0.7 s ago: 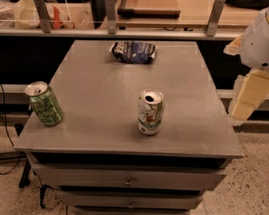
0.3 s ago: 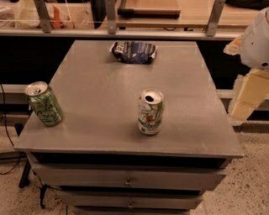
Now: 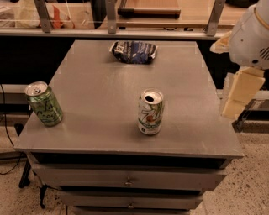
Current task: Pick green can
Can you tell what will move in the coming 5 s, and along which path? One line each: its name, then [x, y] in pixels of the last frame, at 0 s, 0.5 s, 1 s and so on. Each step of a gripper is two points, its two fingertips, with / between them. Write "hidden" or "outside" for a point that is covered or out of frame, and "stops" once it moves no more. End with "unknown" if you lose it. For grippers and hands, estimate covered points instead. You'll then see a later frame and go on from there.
robot gripper: [226, 120]/[213, 49] [197, 118]/[177, 46] [180, 114]/[159, 45] [165, 107]/[147, 42] [142, 96]/[126, 35] [118, 88]/[104, 32] [100, 91]/[87, 38] [92, 100]/[81, 50] [84, 109]/[72, 59] [78, 114]/[65, 65] [73, 116]/[60, 67]

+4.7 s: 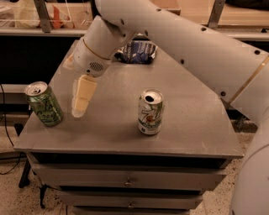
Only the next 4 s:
green soda can: [44, 104] [44, 104] [44, 104] [44, 104] [44, 104] [43, 102] [44, 102] [44, 93] [44, 82]
robot gripper: [77, 114]/[65, 65] [71, 116]/[58, 68] [64, 118]/[50, 70] [57, 121]/[43, 73] [50, 122]/[38, 82] [44, 114]/[41, 89] [45, 113]/[42, 89] [45, 105]/[43, 81] [45, 95]/[43, 70]

